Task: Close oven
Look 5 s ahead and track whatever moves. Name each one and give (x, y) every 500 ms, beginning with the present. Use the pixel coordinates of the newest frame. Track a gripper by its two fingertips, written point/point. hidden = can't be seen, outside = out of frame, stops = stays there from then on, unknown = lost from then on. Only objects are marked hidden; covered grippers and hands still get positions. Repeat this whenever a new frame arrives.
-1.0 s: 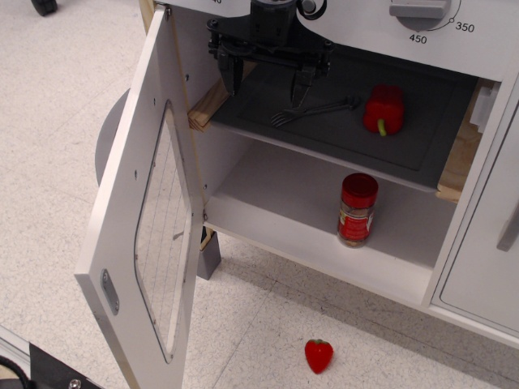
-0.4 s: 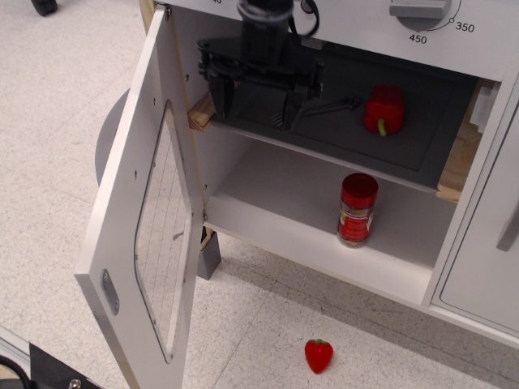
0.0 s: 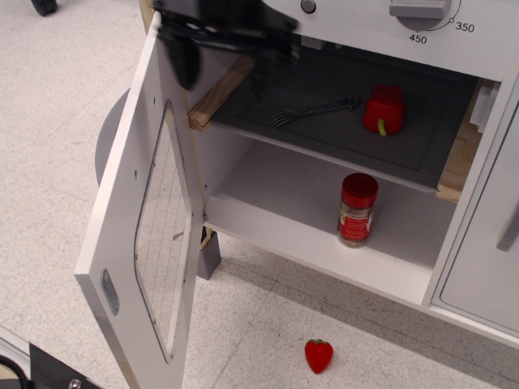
white oven door with window and gray handle: (148, 229) (148, 229) (148, 229) (183, 226) (248, 211) (290, 189) (303, 176) (306, 173) (307, 172) (312, 164) (317, 155)
black robot gripper: (187, 89)/(261, 101) (106, 97)/(178, 114) (109, 121)/(180, 134) (148, 133)/(221, 139) (217, 132)/(291, 129) (281, 115)/(357, 107) (287, 113)/(369, 111) (289, 155)/(369, 164) (326, 213)/(394, 233) (352, 197)/(419, 215) (368, 180)/(432, 194)

